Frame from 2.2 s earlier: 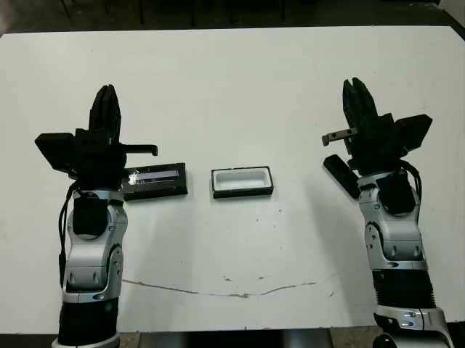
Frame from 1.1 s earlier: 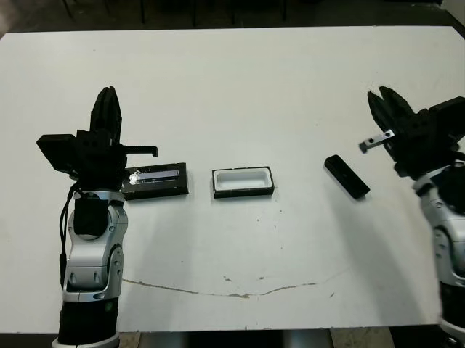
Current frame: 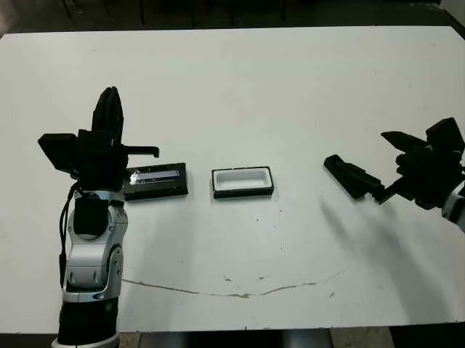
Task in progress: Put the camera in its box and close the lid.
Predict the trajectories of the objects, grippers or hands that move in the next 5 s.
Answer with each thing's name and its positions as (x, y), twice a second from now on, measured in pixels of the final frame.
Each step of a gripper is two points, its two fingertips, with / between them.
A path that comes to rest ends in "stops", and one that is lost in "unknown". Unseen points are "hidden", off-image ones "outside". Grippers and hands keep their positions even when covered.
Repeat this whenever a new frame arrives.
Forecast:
small black camera: (347, 177) (347, 177) (347, 177) (347, 177) (347, 177) (350, 175) (355, 171) (359, 168) stops
right gripper: (338, 162)/(381, 134) (326, 173)/(370, 146) (325, 184)/(367, 160) (327, 188)/(369, 166) (330, 186)/(366, 168) (335, 185)/(360, 172) (340, 186)/(354, 177) (345, 181)/(349, 175) (357, 156)/(366, 148) (371, 145)/(389, 130) (359, 173)/(386, 150)

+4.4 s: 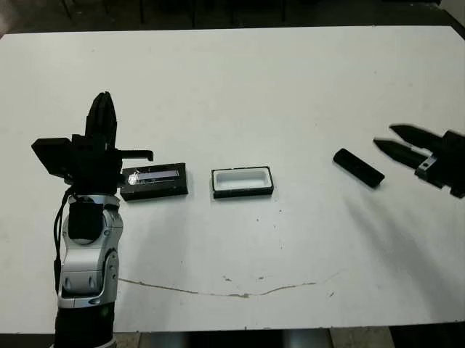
small black camera: (359, 168) (359, 168) (359, 168) (359, 168) (359, 169) (357, 170) (340, 168) (301, 161) (262, 155) (243, 159) (246, 172)
left gripper: (102, 93)/(108, 92) (102, 94)/(108, 93) (102, 95)/(108, 94) (102, 95)/(108, 94) (102, 96)/(108, 95) (101, 95)/(107, 94) (102, 96)/(108, 95) (104, 98)/(110, 97) (107, 99)/(112, 99) stops
right gripper: (373, 140)/(389, 126) (361, 168)/(386, 146) (351, 190)/(383, 162) (348, 189)/(379, 164) (344, 184)/(362, 167) (354, 182)/(363, 171) (340, 179)/(347, 167) (305, 171)/(307, 157) (269, 164)/(267, 147) (253, 167)/(247, 150) (256, 178)/(250, 160)

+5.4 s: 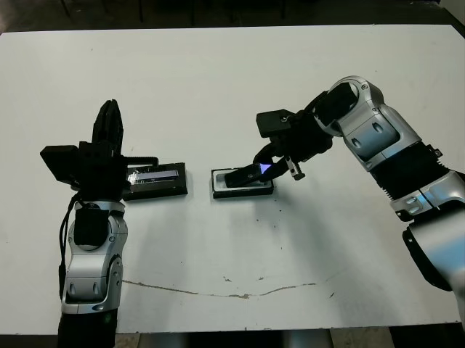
small black camera: (248, 174) (241, 178) (238, 178) (241, 179) stops
left gripper: (108, 101)/(114, 100) (108, 101)/(113, 100) (108, 104)/(113, 103) (106, 103)/(112, 102) (106, 103)/(112, 102) (106, 103)/(111, 102) (97, 72)/(110, 80) (143, 101)/(155, 135) (162, 127)/(167, 172) (162, 135)/(161, 182) (159, 135)/(159, 182)
right gripper: (259, 181)/(253, 163) (253, 184)/(247, 167) (248, 185)/(242, 168) (255, 198)/(240, 171) (267, 162)/(248, 108) (271, 117)/(296, 82) (322, 130)/(331, 120) (326, 125)/(332, 119) (327, 125)/(331, 120) (325, 129)/(329, 123) (322, 132)/(327, 126)

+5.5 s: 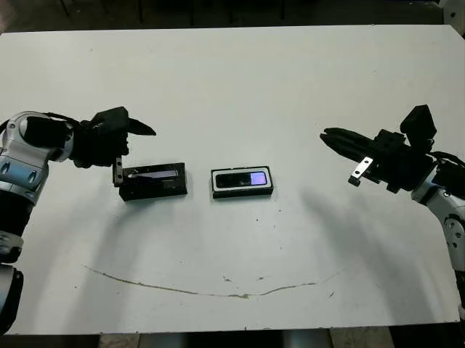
black box lid: (153, 181) (153, 181) (153, 181) (153, 181) (153, 181) (153, 181) (153, 181) (155, 182) (160, 178) (162, 166) (175, 136)
left gripper: (156, 134)/(156, 181) (150, 121)/(159, 169) (155, 126)/(161, 175) (157, 137)/(159, 185) (153, 146)/(155, 192) (149, 155)/(151, 199) (140, 163)/(142, 206) (139, 170)/(142, 208) (145, 169)/(154, 197) (147, 159)/(159, 187) (156, 128)/(174, 161)
right gripper: (320, 136)/(324, 130) (319, 138)/(323, 132) (318, 139)/(323, 134) (318, 142)/(323, 136) (319, 145)/(323, 140) (319, 149)/(323, 143) (320, 150)/(323, 144) (320, 150)/(324, 144) (319, 151)/(323, 145) (319, 153)/(322, 148) (314, 156)/(318, 150)

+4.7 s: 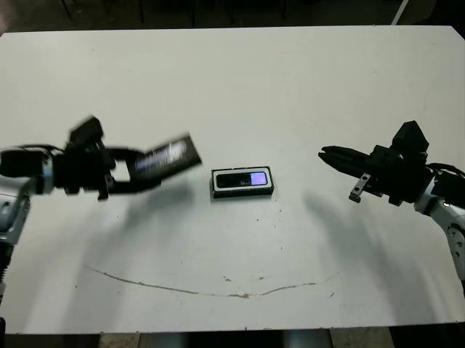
black box lid: (163, 162) (187, 142) (208, 158) (213, 168) (217, 174) (225, 174) (233, 175) (242, 179) (252, 182) (248, 182) (243, 181)
left gripper: (147, 154)/(161, 183) (169, 135)/(185, 166) (190, 151)/(203, 181) (196, 163)/(207, 192) (198, 169)/(210, 198) (207, 169)/(218, 198) (216, 169)/(226, 199) (226, 169)/(235, 199) (236, 169)/(243, 199) (244, 168)/(248, 205) (253, 167)/(253, 212)

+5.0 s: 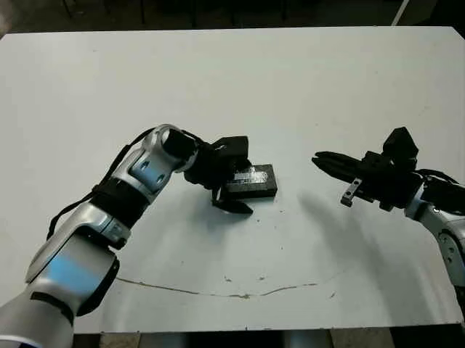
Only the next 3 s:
left gripper: (253, 167)/(253, 212) (214, 162)/(219, 207) (152, 152)/(172, 192) (158, 101)/(191, 117) (232, 124)/(245, 127) (253, 155)/(259, 157) (226, 163)/(231, 164)
right gripper: (312, 159)/(315, 154) (312, 160)/(315, 154) (312, 160)/(315, 154) (312, 154)/(317, 149) (319, 147)/(323, 141) stops

